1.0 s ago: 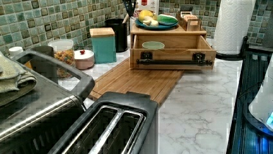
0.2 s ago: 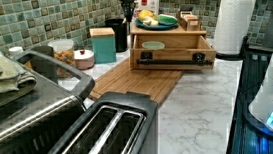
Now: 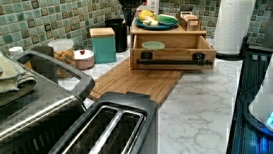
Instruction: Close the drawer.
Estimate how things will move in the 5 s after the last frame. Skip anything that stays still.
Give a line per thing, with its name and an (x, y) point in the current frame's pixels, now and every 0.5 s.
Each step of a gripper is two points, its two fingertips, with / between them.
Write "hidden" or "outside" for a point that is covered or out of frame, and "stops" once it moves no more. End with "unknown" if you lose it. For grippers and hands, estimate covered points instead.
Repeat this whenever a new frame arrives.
wooden drawer with black handle: (171, 52) (171, 52) (171, 52) (171, 52) (171, 52) (171, 52) (171, 52) (171, 52) (171, 51) (170, 49) (169, 46)
black robot gripper: (129, 26)/(130, 25) (137, 40)/(138, 38) (142, 55)/(143, 52) (152, 67)/(153, 64) (159, 70)/(160, 67) (170, 73)/(171, 70) (163, 71)/(164, 68) (173, 75)/(173, 73) (174, 72)/(174, 70) (175, 67)/(176, 65) (172, 63)/(173, 60)

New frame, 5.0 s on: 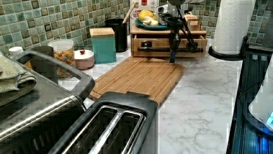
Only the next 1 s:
black robot gripper: (172, 63)/(173, 60) (169, 57)/(170, 55) (168, 55)/(169, 53)

